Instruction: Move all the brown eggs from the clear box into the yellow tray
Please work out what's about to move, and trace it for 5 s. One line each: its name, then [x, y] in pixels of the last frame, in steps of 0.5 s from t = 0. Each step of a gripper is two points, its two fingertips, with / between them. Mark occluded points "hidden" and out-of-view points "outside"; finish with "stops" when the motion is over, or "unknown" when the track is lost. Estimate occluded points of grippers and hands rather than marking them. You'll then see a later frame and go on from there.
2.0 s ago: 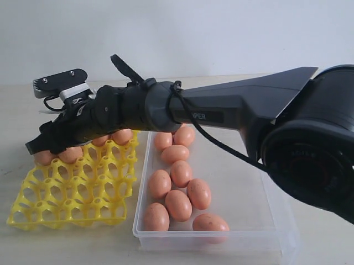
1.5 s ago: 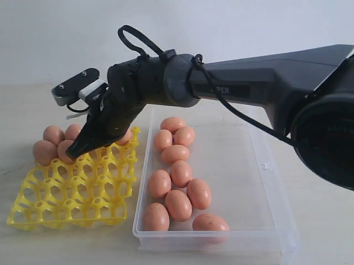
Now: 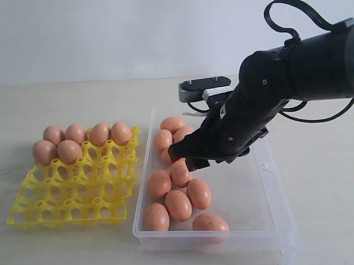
brown egg: [199, 193] [201, 195] [141, 89] [74, 113] hidden hidden hidden [94, 150] stops
brown egg: [211, 226] [209, 226] [211, 220] [209, 225] [210, 225] [211, 219] [211, 221] [211, 220] [210, 214] [207, 206] [205, 199]
brown egg: [178, 205] [175, 208] [175, 208] [175, 208] [175, 208] [175, 208] [175, 208] [175, 208] [175, 210] [176, 211] [176, 213]
brown egg: [157, 219] [154, 222] [154, 222] [154, 222] [154, 222] [154, 222] [154, 222] [154, 222] [154, 224] [154, 226] [154, 228]
robot's right gripper: [187, 166]/[214, 158] [183, 196]/[209, 187] [128, 98]/[152, 87] [63, 121]/[86, 109] [68, 140]/[89, 127] [71, 144]/[96, 130] [100, 119]/[123, 103] [199, 178]/[226, 156] [194, 214]/[220, 190] [194, 228]/[217, 200] [198, 228]/[214, 204]

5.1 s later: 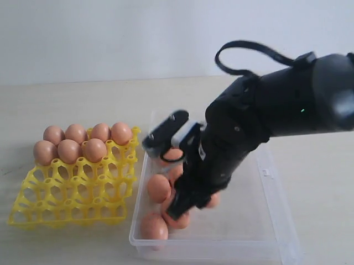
brown egg: [205, 198] hidden hidden [121, 149] [121, 149] [121, 149] [121, 149] [121, 149] [121, 149] hidden hidden
brown egg: [176, 214] [176, 214] [176, 214] [176, 214] [176, 214] [178, 213] [180, 213] [154, 178] [97, 92] [33, 123] [21, 145]
robot's right gripper: [188, 205]/[204, 183] [100, 117]/[122, 105] [92, 133]/[113, 122] [102, 139]/[126, 123] [184, 148]/[185, 147] [166, 197]/[194, 182] [162, 221]/[188, 207] [165, 212]/[187, 197] [84, 108]/[109, 91] [14, 138]/[40, 121] [10, 162]/[35, 144]

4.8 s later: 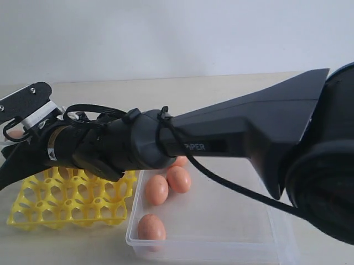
brown egg: [18, 139] [25, 153] hidden [37, 169] stops
brown egg: [179, 179] [179, 179] [179, 179] [179, 179] [179, 179] [179, 180] [186, 178] [133, 126] [65, 115] [63, 146] [64, 170]
robot's right gripper: [6, 155]/[32, 137] [13, 167]/[38, 149] [25, 174]/[54, 151] [91, 128]/[115, 103] [174, 165]/[200, 147] [163, 178]/[189, 162] [168, 180]/[189, 167] [99, 106]/[123, 93] [40, 127]/[64, 110] [37, 156]/[60, 138] [39, 168]/[67, 146]

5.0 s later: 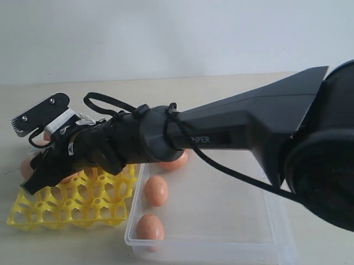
brown egg: [156, 191] [156, 191] [156, 191] [162, 183] hidden [81, 138] [83, 140] hidden hidden [90, 169] [90, 169]
robot's right gripper: [39, 168]/[67, 146] [100, 152]/[128, 132] [151, 185]/[178, 167] [143, 191]/[169, 175] [144, 174]/[166, 159] [63, 111]/[88, 94] [70, 151]/[94, 135] [79, 167]/[102, 152] [75, 163]/[100, 146] [85, 156]/[106, 137] [176, 145]/[184, 128]

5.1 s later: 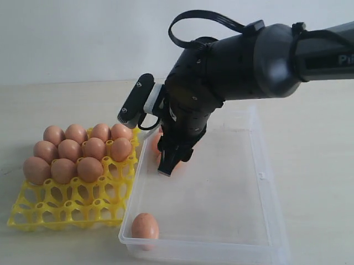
brown egg: [171, 158] [171, 158] [173, 158] [169, 154] hidden hidden hidden [119, 167] stops
robot's right gripper: [173, 154]/[185, 128] [164, 166]/[173, 134] [160, 171]/[166, 148] [154, 164]/[165, 143] [118, 114]/[141, 102] [83, 136]/[107, 126] [85, 156]/[110, 141] [122, 130]/[151, 116] [131, 187]/[165, 180] [127, 223]/[161, 215] [124, 224]/[157, 215]

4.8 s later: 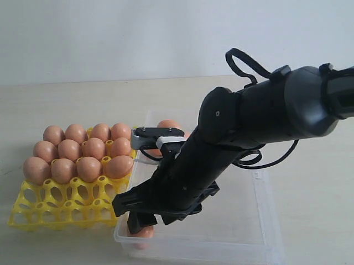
brown egg: [141, 227] hidden hidden hidden hidden hidden hidden [27, 193] stops
robot's right gripper: [129, 228]/[163, 220] [122, 227]/[154, 218] [136, 230]/[160, 219] [126, 157]/[145, 138] [41, 197]/[58, 173] [29, 205]/[46, 181] [29, 212]/[49, 184] [46, 164]/[67, 138] [173, 120]/[195, 106] [173, 125]/[197, 120] [171, 128]/[195, 126]

